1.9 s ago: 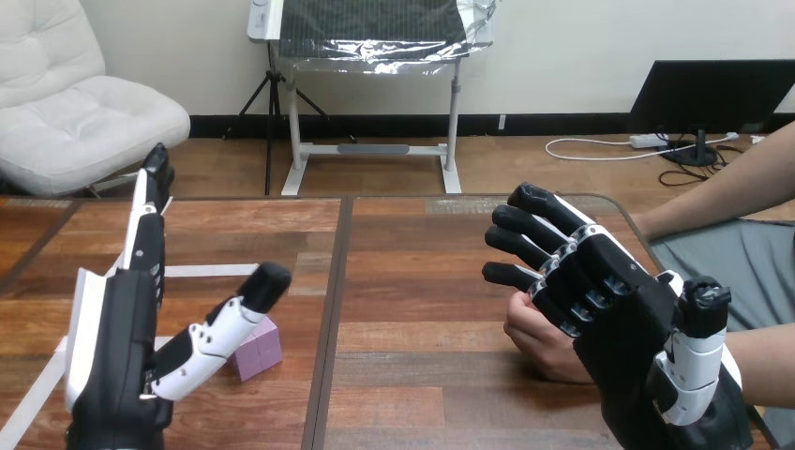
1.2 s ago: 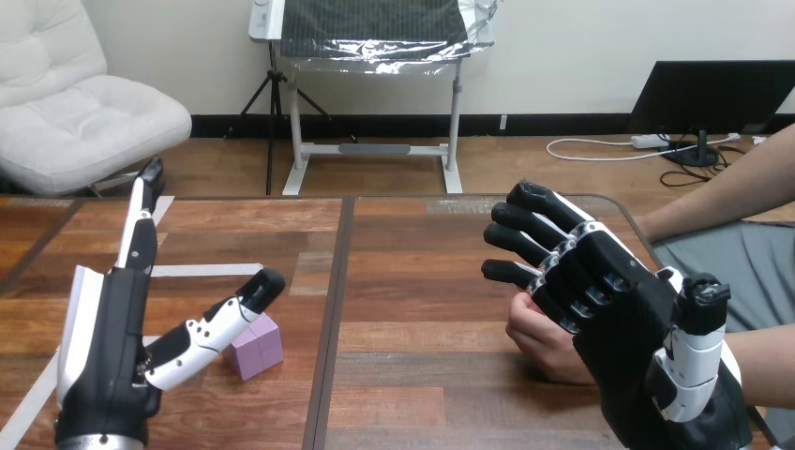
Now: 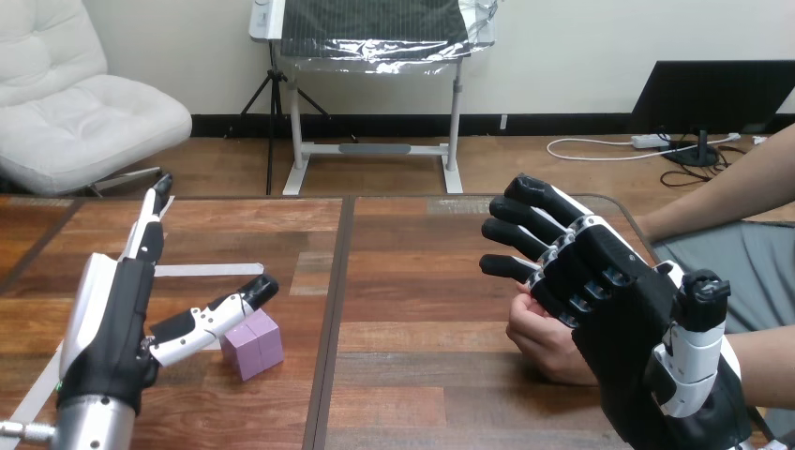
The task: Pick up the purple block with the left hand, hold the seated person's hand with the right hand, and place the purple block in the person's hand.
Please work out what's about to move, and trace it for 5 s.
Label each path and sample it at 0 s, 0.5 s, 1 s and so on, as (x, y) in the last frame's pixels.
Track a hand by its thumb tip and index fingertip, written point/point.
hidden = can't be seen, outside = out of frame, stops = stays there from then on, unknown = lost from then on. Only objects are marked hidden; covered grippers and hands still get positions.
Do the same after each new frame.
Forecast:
left robot hand: (271, 282)/(168, 175) (265, 287)/(168, 186) (265, 296)/(171, 199) (277, 312)/(196, 220) (289, 321)/(219, 239) (298, 329)/(235, 254) (302, 337)/(242, 266) (306, 345)/(249, 278) (306, 351)/(253, 285) (299, 354)/(252, 285) (293, 358)/(250, 286)
right robot hand: (707, 285)/(509, 184) (708, 285)/(509, 184) (708, 285)/(509, 184) (709, 286)/(511, 183) (712, 285)/(514, 182) (714, 285)/(516, 181) (718, 286)/(518, 180) (721, 287)/(520, 180) stops

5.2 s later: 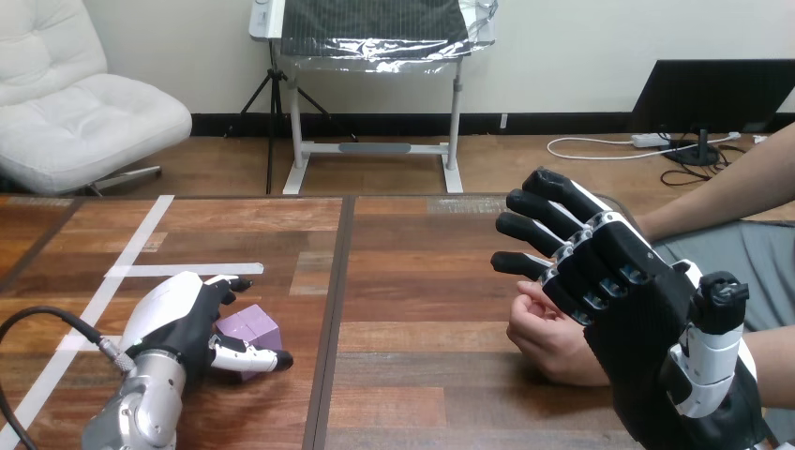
purple block: (252, 343) (252, 343) (252, 343) (253, 342) (254, 341) (256, 341) (259, 335) (263, 322) (267, 308) stops
left robot hand: (291, 359)/(250, 286) (280, 368)/(251, 292) (275, 370)/(253, 298) (275, 369)/(254, 303) (276, 369)/(253, 306) (276, 368)/(253, 309) (280, 363)/(253, 306) (288, 349)/(254, 293) (297, 335)/(262, 276) (307, 333)/(264, 271) (310, 331)/(261, 270)
right robot hand: (724, 287)/(527, 179) (728, 288)/(530, 179) (728, 287)/(532, 178) (727, 287)/(531, 178) (727, 287)/(531, 179) (728, 286)/(531, 180) (710, 286)/(528, 181) (665, 286)/(522, 184) (614, 297)/(522, 200) (578, 320)/(523, 230) (558, 344)/(534, 251)

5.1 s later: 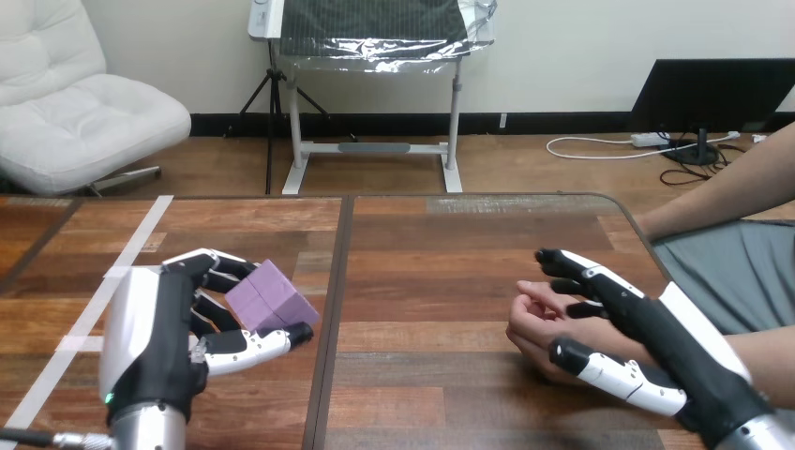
purple block: (271, 303) (264, 269) (263, 233) (273, 239) (274, 244) (273, 245) (271, 247) stops
left robot hand: (311, 331)/(260, 270) (307, 300)/(247, 233) (312, 268)/(243, 191) (321, 276)/(254, 196) (323, 281)/(256, 202) (321, 282)/(254, 203) (320, 283)/(253, 203) stops
right robot hand: (554, 348)/(537, 255) (564, 345)/(564, 241) (582, 314)/(593, 201) (590, 307)/(606, 192) (603, 320)/(620, 205) (613, 351)/(620, 234) (623, 383)/(621, 264) (632, 400)/(621, 281) (641, 407)/(622, 289) (649, 414)/(622, 298) (657, 420)/(622, 308)

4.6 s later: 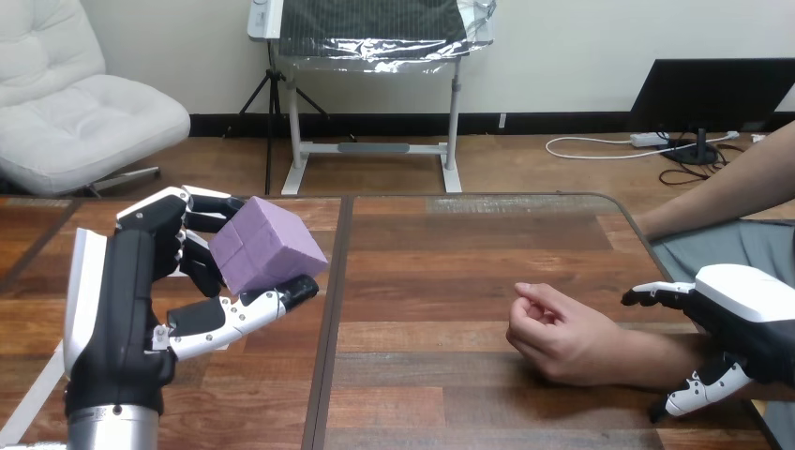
right robot hand: (651, 415)/(622, 300) (658, 421)/(622, 310) (661, 426)/(624, 319) (661, 425)/(629, 326) (659, 422)/(632, 328) (658, 419)/(635, 331) stops
human hand: (517, 286)/(525, 310) (517, 286)/(525, 310) (518, 286)/(527, 310) (519, 286)/(527, 310) (518, 286)/(526, 310) (516, 286)/(525, 310) (514, 286)/(523, 310) (512, 287)/(522, 311) (512, 289)/(521, 312) (512, 290)/(516, 312) (512, 292)/(502, 308)

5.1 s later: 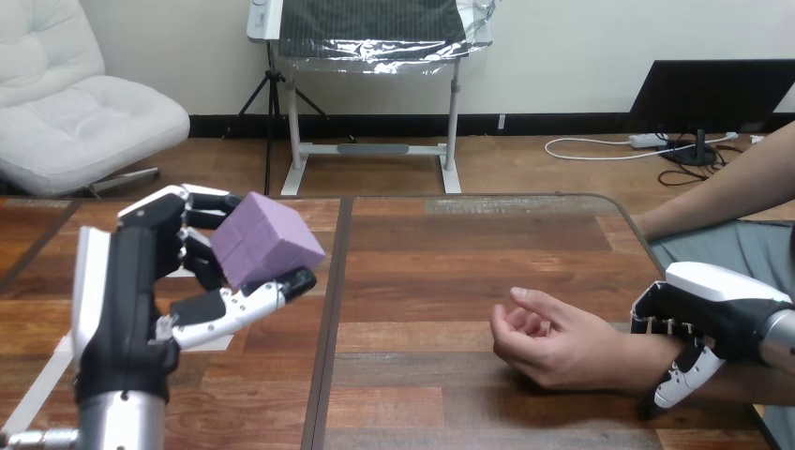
purple block: (267, 244) (296, 235) (301, 234) (312, 231) (319, 225) (327, 225) (337, 232) (354, 236) (383, 240) (406, 240) (411, 231)
left robot hand: (313, 276)/(245, 203) (334, 267)/(281, 199) (337, 266)/(287, 200) (344, 261)/(297, 200) (350, 254)/(304, 195) (358, 253)/(312, 197) (367, 260)/(323, 204) (382, 265)/(343, 207) (409, 270)/(372, 210) (431, 270)/(400, 209) (436, 262)/(406, 200)
right robot hand: (643, 414)/(636, 336) (634, 392)/(625, 315) (630, 382)/(622, 306) (622, 367)/(615, 290) (613, 358)/(606, 280) (602, 351)/(595, 272) (590, 347)/(582, 267) (577, 342)/(568, 262) (564, 337)/(556, 255) (554, 333)/(545, 251) (554, 333)/(545, 251)
human hand: (512, 292)/(498, 307) (519, 256)/(439, 324) (517, 242)/(431, 318) (508, 225)/(421, 306) (495, 215)/(409, 299) (480, 206)/(396, 295) (462, 201)/(380, 297) (444, 197)/(365, 299) (426, 192)/(355, 295) (412, 195)/(371, 287) (415, 188)/(380, 282)

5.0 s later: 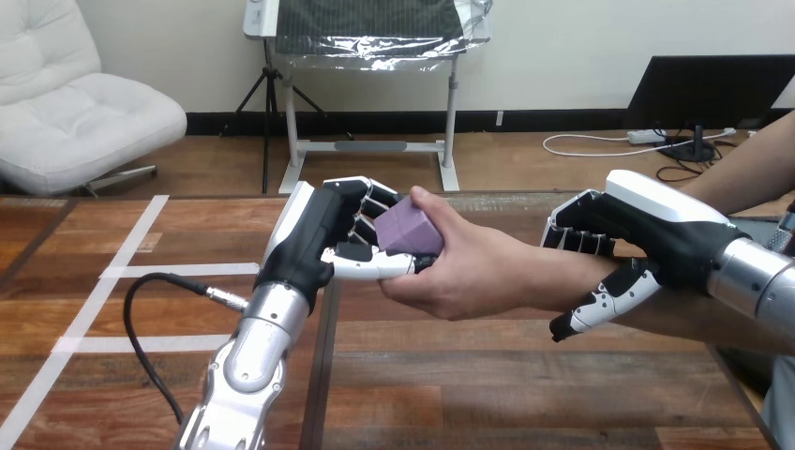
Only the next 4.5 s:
purple block: (411, 231) (415, 229) (420, 227) (424, 226) (425, 216) (427, 215) (428, 216) (429, 225) (430, 231) (431, 235)
left robot hand: (436, 262)/(406, 200) (441, 260)/(410, 199) (447, 259)/(415, 198) (451, 257)/(419, 198) (459, 239)/(425, 186) (455, 216)/(424, 185) (431, 200)/(414, 191) (407, 212)/(399, 210) (382, 222)/(377, 213) (356, 227)/(352, 204)
right robot hand: (554, 333)/(545, 251) (556, 333)/(548, 251) (559, 334)/(551, 254) (562, 334)/(555, 254) (564, 331)/(554, 250) (557, 325)/(545, 244) (539, 315)/(531, 236) (532, 299)/(516, 223) (537, 282)/(514, 206) (549, 265)/(519, 186)
human hand: (415, 188)/(380, 282) (420, 186)/(385, 278) (426, 184)/(390, 276) (431, 183)/(393, 273) (437, 174)/(397, 266) (442, 170)/(397, 260) (444, 170)/(399, 248) (442, 180)/(395, 245) (442, 188)/(394, 246) (443, 191)/(396, 247)

